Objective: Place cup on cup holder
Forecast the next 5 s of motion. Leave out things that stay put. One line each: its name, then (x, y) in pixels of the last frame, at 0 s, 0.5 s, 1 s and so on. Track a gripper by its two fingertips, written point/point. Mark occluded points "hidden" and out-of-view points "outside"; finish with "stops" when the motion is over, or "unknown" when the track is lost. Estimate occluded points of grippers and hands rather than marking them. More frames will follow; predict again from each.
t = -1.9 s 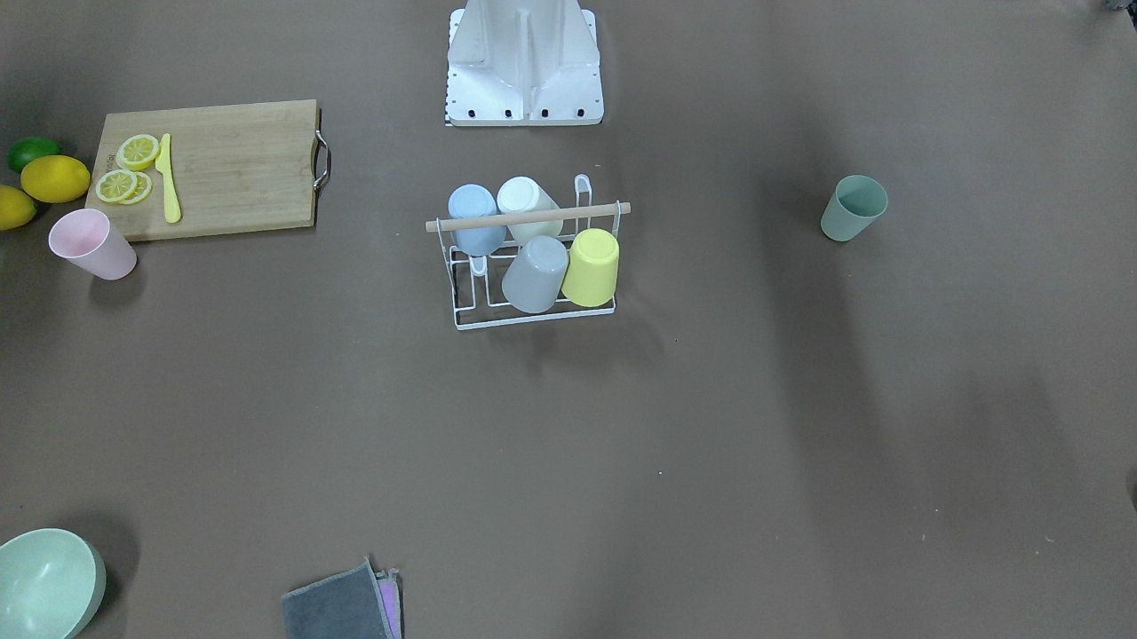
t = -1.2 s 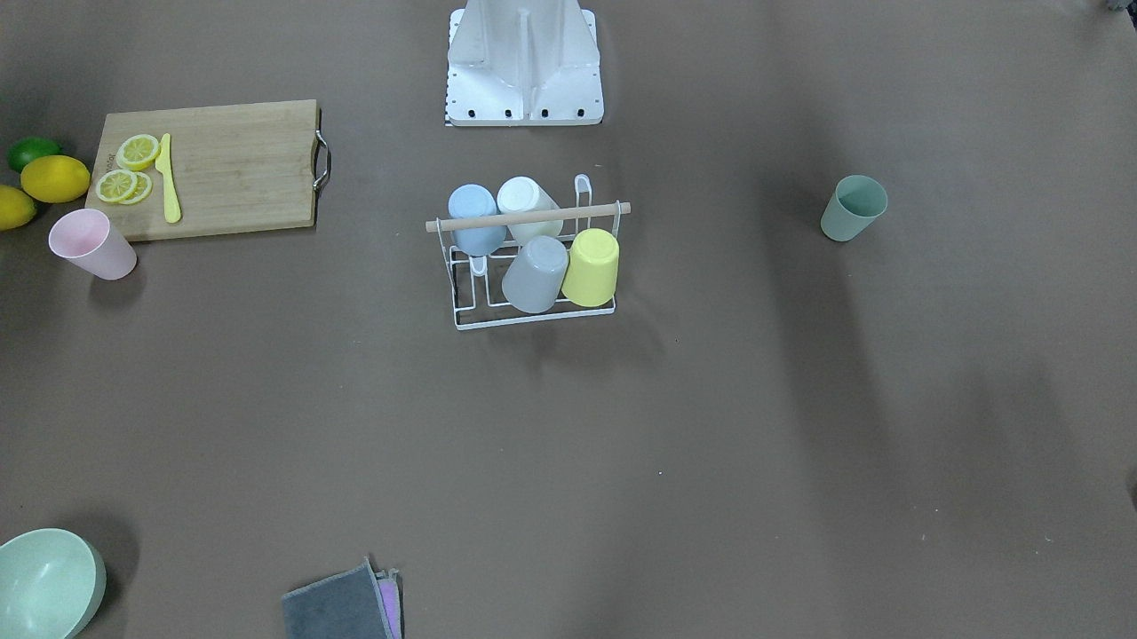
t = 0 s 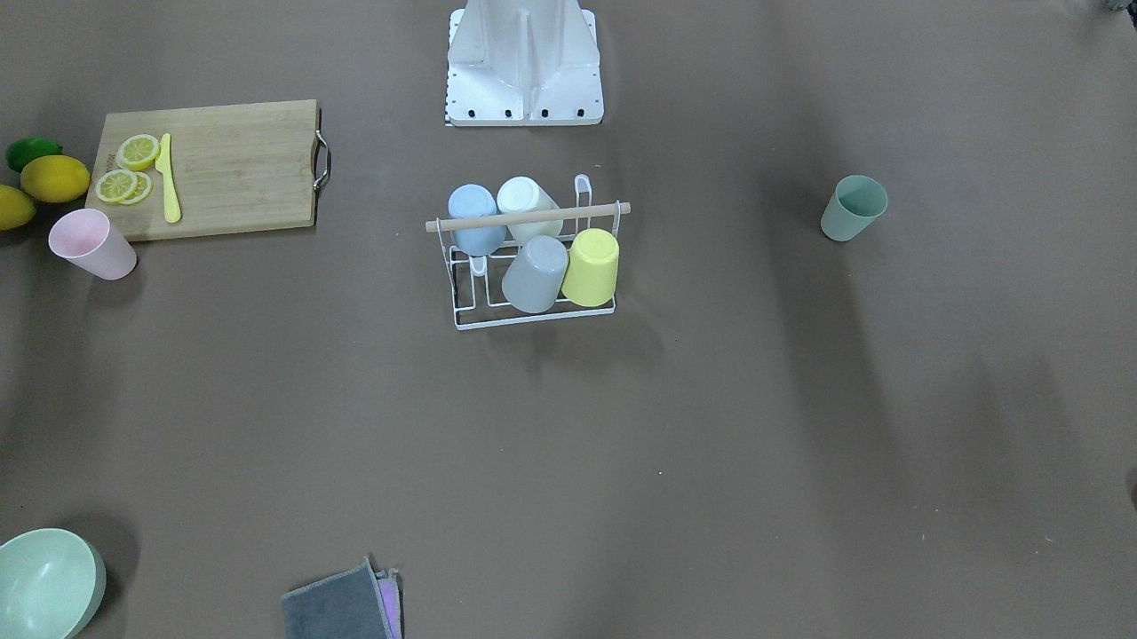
robot's left gripper: outside outside outside outside outside/(1100, 270) (1073, 290)/(994, 286) (1018, 296)/(951, 297) (969, 291)/(906, 295) (943, 284)/(880, 283) (914, 267)/(854, 264) (887, 250)/(830, 246)
robot's right gripper: outside outside (41, 329)/outside (90, 319)/(23, 316) (103, 304)/(37, 303) (116, 293)/(51, 295) (114, 282)/(49, 283) (119, 271)/(55, 271) (127, 257)/(64, 257) (139, 243)/(78, 244) (136, 236)/(80, 236)

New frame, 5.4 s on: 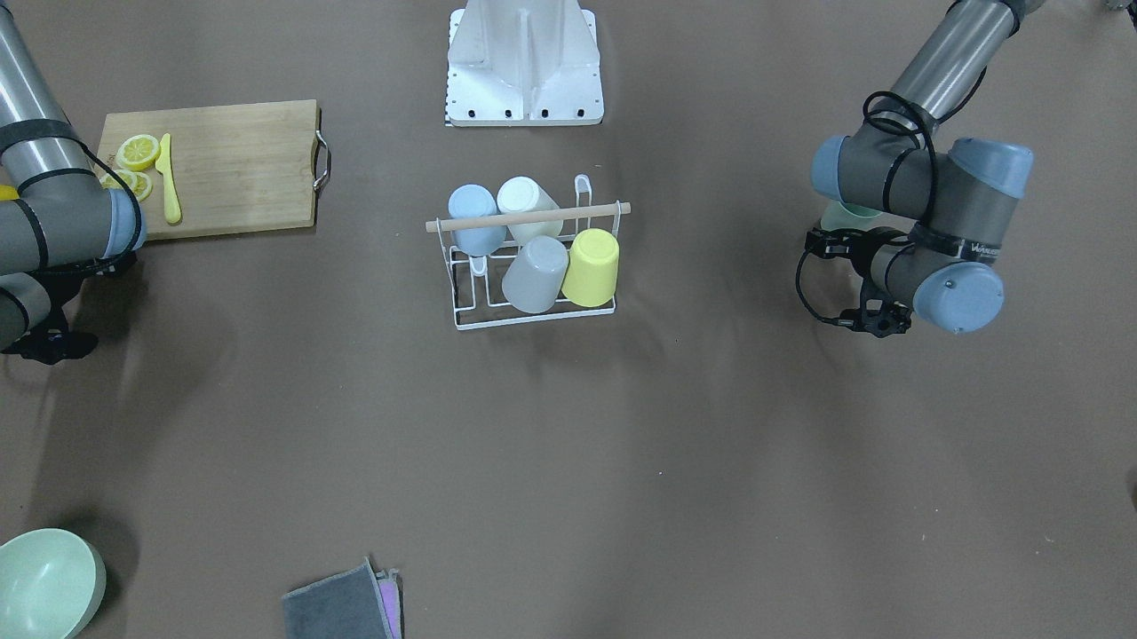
pink cup: hidden hidden hidden (83, 286) (103, 299) (117, 302) (118, 281) (120, 263) (128, 268) (144, 269) (193, 254)
green cup: (855, 208) (855, 208) (855, 208) (854, 206) (851, 201) (854, 194) (868, 183) (883, 179) (904, 228) (916, 265) (883, 246)
robot's left gripper: (869, 235)/(814, 232) (863, 222)/(810, 221) (853, 212)/(801, 212) (854, 207)/(802, 207) (855, 201)/(806, 201) (844, 186)/(805, 190) (847, 173)/(807, 177) (894, 186)/(849, 182) (946, 234)/(895, 221) (933, 296)/(881, 270) (896, 295)/(845, 260)
robot's right gripper: (131, 235)/(84, 235) (127, 238)/(80, 238) (115, 253)/(67, 254) (123, 281)/(81, 289) (157, 300)/(122, 314) (164, 301)/(139, 322) (183, 283)/(177, 312) (140, 234)/(167, 282) (129, 229)/(161, 287) (169, 229)/(198, 290) (217, 211)/(246, 275)

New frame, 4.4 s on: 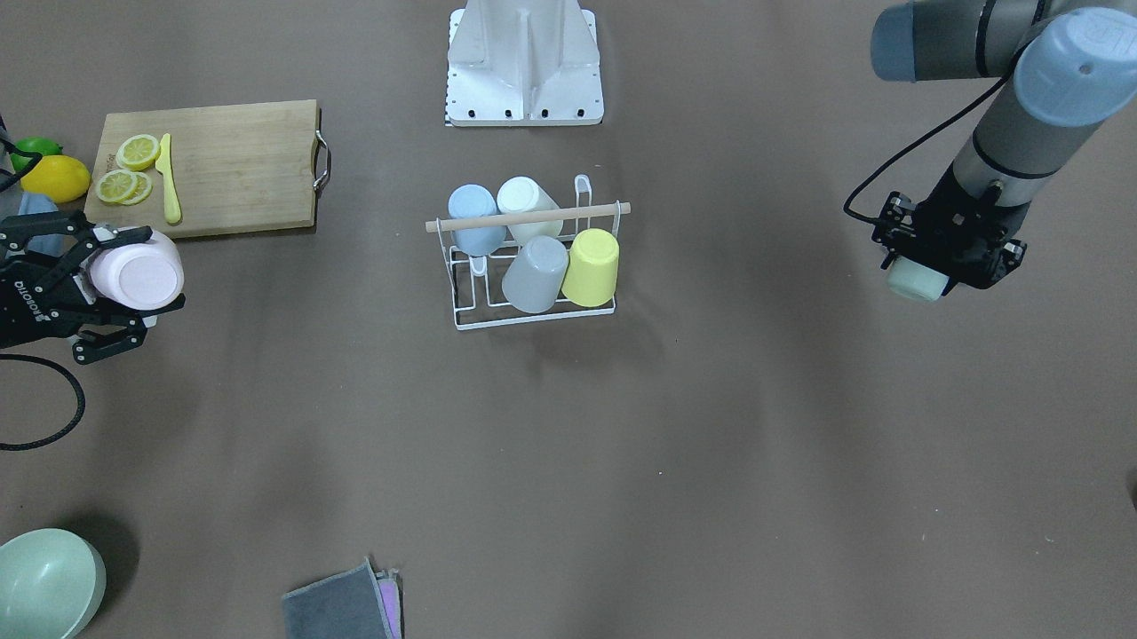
pink cup: (135, 272) (185, 257) (234, 243) (275, 244) (315, 245) (359, 240) (406, 232) (449, 225) (466, 220) (479, 219) (476, 235)
green cup: (922, 268) (889, 250) (852, 230) (761, 187) (670, 144) (628, 121) (620, 111) (612, 104) (608, 112) (607, 120) (622, 126)
robot's left gripper: (939, 288)/(887, 265) (902, 301)/(851, 267) (862, 269)/(807, 232) (765, 217)/(709, 179) (663, 169)/(613, 132) (641, 136)/(592, 108) (639, 125)/(589, 100) (625, 128)/(577, 100) (608, 134)/(564, 103) (615, 147)/(570, 117) (630, 154)/(582, 124)
robot's right gripper: (159, 229)/(188, 290) (209, 214)/(238, 278) (256, 195)/(288, 260) (300, 192)/(330, 251) (333, 204)/(361, 259) (373, 208)/(401, 259) (417, 201)/(446, 249) (459, 189)/(491, 232) (481, 181)/(513, 222) stops

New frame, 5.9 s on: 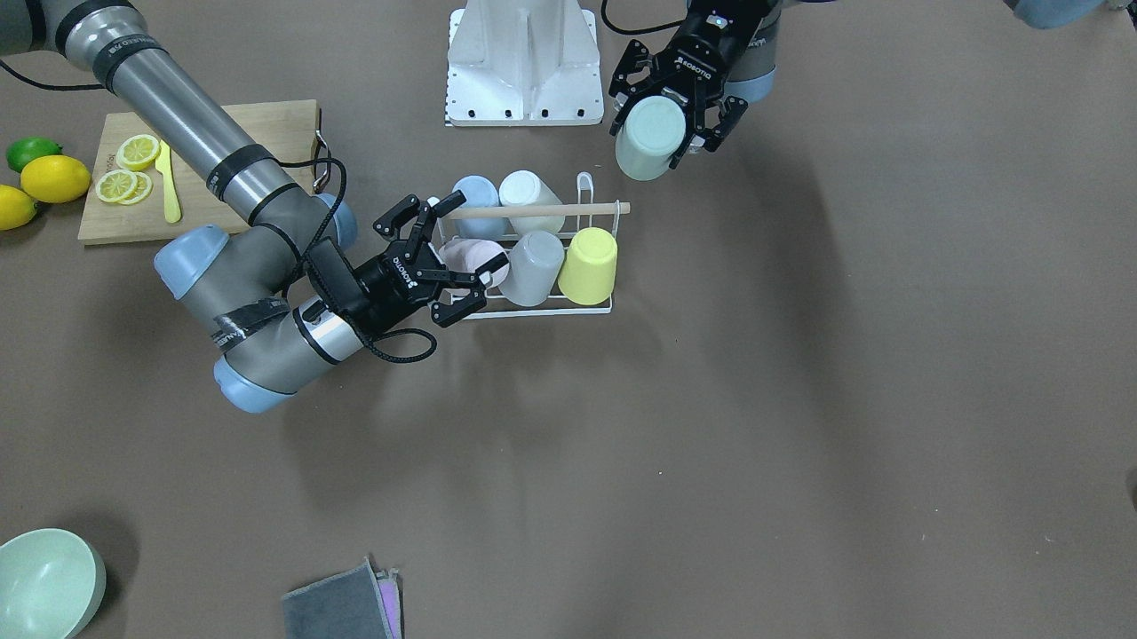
green cup: (650, 137) (623, 132) (596, 128) (584, 131) (587, 140) (587, 148) (586, 154) (584, 160) (581, 165) (581, 167) (581, 189)
robot's left gripper: (669, 162)/(615, 132) (633, 150)/(585, 118) (595, 148)/(551, 115) (597, 157)/(552, 126) (601, 162)/(556, 134) (596, 174)/(552, 147) (595, 180)/(552, 154) (594, 183)/(551, 158) stops
robot's right gripper: (467, 194)/(506, 250) (422, 222)/(457, 285) (356, 227)/(387, 294) (305, 218)/(335, 285) (275, 212)/(294, 277) (236, 232)/(236, 275) (210, 235)/(185, 251) (134, 249)/(81, 267) (56, 265)/outside (10, 278)/outside outside

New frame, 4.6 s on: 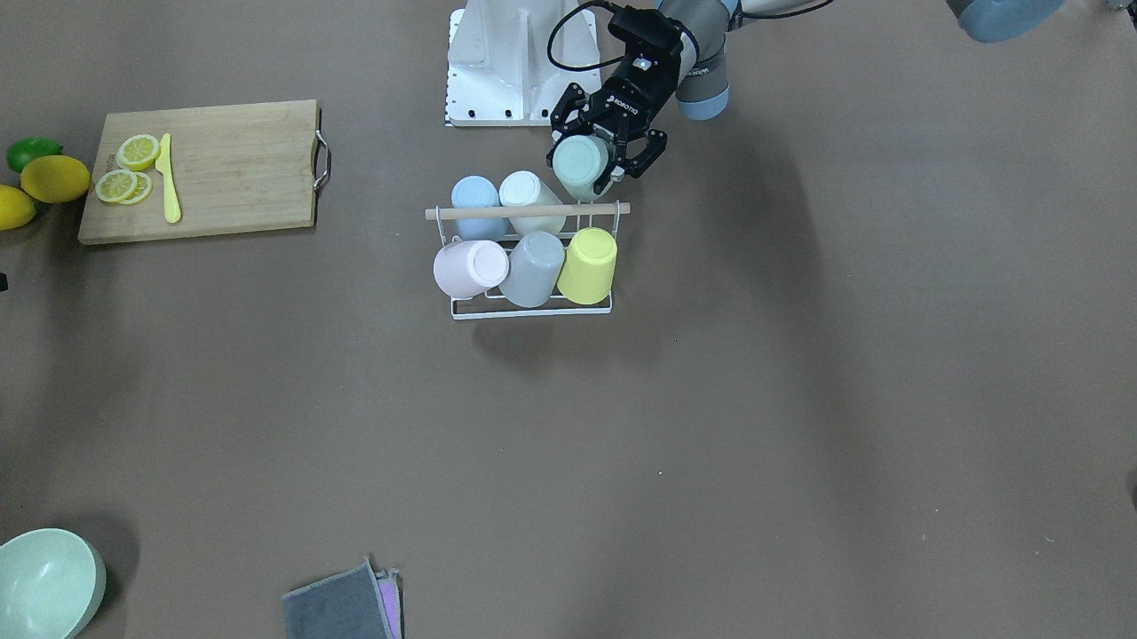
green cup: (581, 167) (581, 191) stops
robot's left gripper: (591, 190)/(548, 165) (603, 189)/(549, 157) (608, 182)/(549, 146) (625, 142)/(555, 101) (727, 269)/(643, 234) (906, 393)/(810, 364) (1043, 394)/(950, 381) outside/(1065, 322) outside outside outside
robot's right gripper: (5, 280)/outside outside outside outside outside outside outside outside stops

